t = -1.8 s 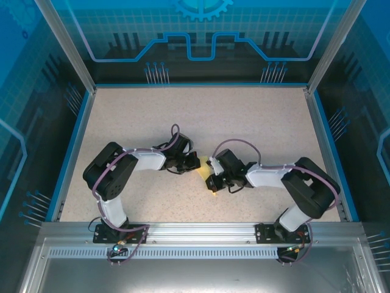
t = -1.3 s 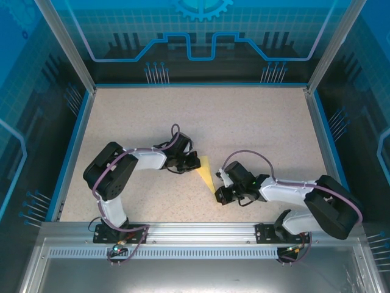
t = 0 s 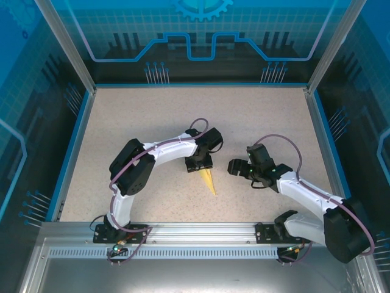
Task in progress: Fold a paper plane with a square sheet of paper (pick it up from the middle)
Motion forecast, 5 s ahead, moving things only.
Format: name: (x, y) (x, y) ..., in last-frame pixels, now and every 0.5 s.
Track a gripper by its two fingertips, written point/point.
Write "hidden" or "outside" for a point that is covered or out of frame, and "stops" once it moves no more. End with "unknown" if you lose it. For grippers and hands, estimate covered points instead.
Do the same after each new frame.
yellow paper plane: (205, 172) (205, 170) (207, 168) (213, 168) (207, 172) stops
robot's left gripper: (193, 170)/(204, 168) (197, 170)/(198, 169) (211, 155)/(211, 155) (205, 167)/(205, 167) (199, 172)/(199, 172) (199, 172)/(199, 172) (200, 171)/(200, 171) stops
robot's right gripper: (232, 167)/(248, 171) (231, 168)/(248, 172) (230, 164)/(246, 168) (225, 166)/(238, 168) (205, 169)/(214, 168) (207, 174)/(217, 172) (205, 179)/(215, 178) stops

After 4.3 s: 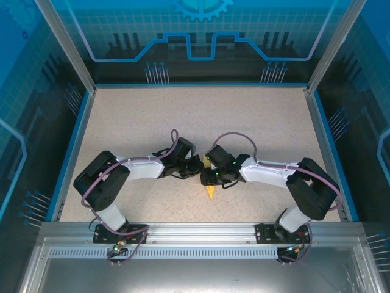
yellow paper plane: (208, 173) (208, 173) (208, 174) (209, 174) (211, 173) (213, 172) (216, 174) (216, 173) (214, 159) (210, 142) (211, 141)
robot's left gripper: (203, 170)/(204, 170) (203, 171)/(203, 171) (203, 171)/(203, 171) (203, 171)/(203, 171) (201, 172)/(203, 171) (181, 163)/(198, 157) (168, 166)/(187, 159) (167, 167)/(186, 160) (164, 167)/(183, 160) (163, 167)/(183, 160) (151, 155)/(172, 146)
robot's right gripper: (204, 180)/(212, 180) (204, 181)/(214, 180) (203, 181)/(214, 180) (207, 181)/(213, 181) (209, 182)/(213, 182) (217, 173)/(218, 173) (219, 177)/(222, 176) (219, 177)/(221, 177) (212, 150)/(212, 150) (212, 148)/(213, 148) (208, 140)/(219, 140)

